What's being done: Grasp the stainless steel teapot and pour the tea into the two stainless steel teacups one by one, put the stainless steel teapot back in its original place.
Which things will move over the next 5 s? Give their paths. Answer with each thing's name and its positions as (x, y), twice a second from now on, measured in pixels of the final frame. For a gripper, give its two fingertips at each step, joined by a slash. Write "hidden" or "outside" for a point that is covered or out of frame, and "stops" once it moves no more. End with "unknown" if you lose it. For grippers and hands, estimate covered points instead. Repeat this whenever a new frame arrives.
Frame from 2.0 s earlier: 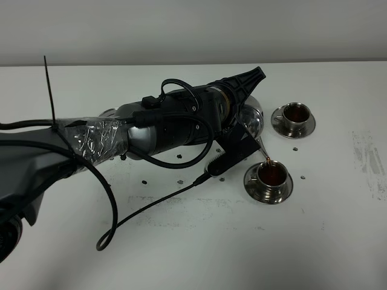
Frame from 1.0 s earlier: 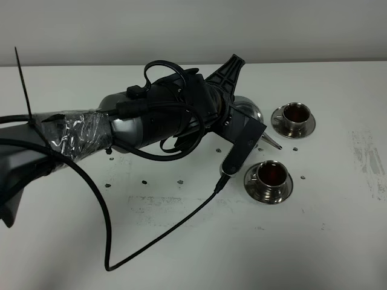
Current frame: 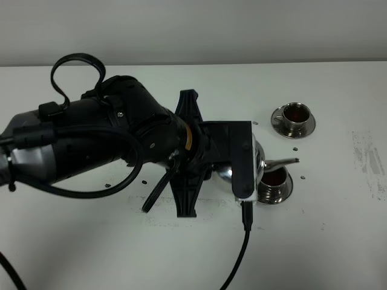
stainless steel teapot: (239, 160) (242, 183) (245, 206) (196, 164) (135, 99) (118, 92) (116, 103) (116, 107) (114, 111) stops
black robot gripper: (204, 158)/(204, 166) (208, 181)/(208, 189) (211, 205)/(212, 212) (168, 169)/(172, 175) (116, 112)/(123, 116) (102, 109)/(109, 111) (101, 120)/(108, 122) (102, 123)/(109, 126) (100, 127)/(107, 129) (99, 126)/(106, 129) (99, 127)/(110, 131)

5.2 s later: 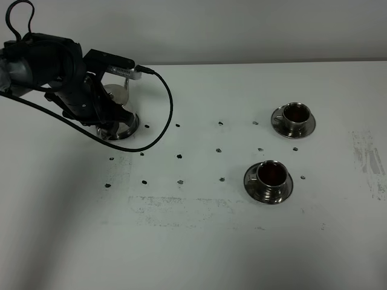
black robot gripper: (99, 127)/(113, 132) (82, 94)/(96, 98) (47, 77)/(66, 80) (7, 67)/(29, 66) outside outside outside outside outside outside outside

